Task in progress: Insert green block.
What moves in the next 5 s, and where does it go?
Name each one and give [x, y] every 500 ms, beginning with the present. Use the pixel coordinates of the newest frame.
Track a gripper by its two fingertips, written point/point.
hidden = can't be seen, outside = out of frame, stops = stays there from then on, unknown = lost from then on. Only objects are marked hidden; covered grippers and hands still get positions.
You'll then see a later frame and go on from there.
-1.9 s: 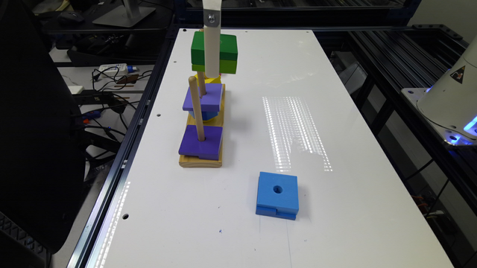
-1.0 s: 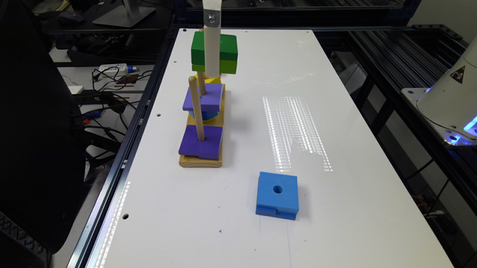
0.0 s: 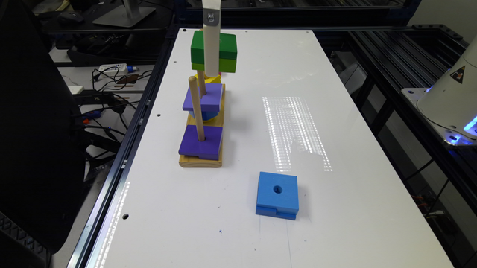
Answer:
green square block: [214, 52] [213, 50] [212, 48] [211, 47] [211, 45] [210, 44] [210, 47] [211, 53] [211, 55] [210, 56] [208, 63]
robot gripper: [212, 75]/[216, 56] [211, 73]/[215, 54] [210, 71]/[215, 53] [209, 70]/[214, 51] [209, 68]/[213, 50] [208, 66]/[212, 48] [208, 69]/[213, 52] [209, 74]/[214, 57] [209, 77]/[213, 60] [208, 77]/[212, 60] [207, 85]/[211, 67]

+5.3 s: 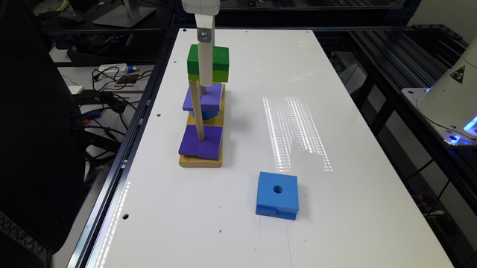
green square block: [208, 63] [206, 65] [206, 67] [206, 69] [206, 70] [206, 70] [203, 69] stops
robot gripper: [206, 85]/[211, 67] [205, 87]/[209, 69] [204, 89]/[209, 71] [204, 91]/[209, 72] [203, 92]/[209, 74] [203, 92]/[209, 74] [200, 92]/[206, 73] stops

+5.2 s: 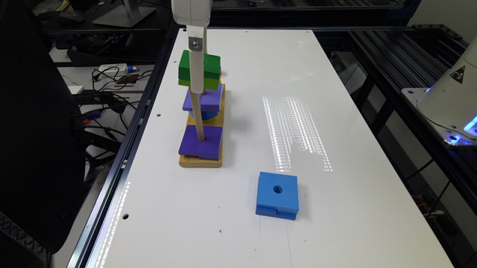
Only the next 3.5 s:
green square block: [200, 70] [197, 69] [193, 76] [192, 80] [192, 81] [193, 85] stops
robot gripper: [197, 92]/[203, 74] [195, 91]/[200, 73] [190, 97]/[197, 79] [189, 100]/[197, 83] [190, 102]/[197, 84] [190, 106]/[198, 88] stops

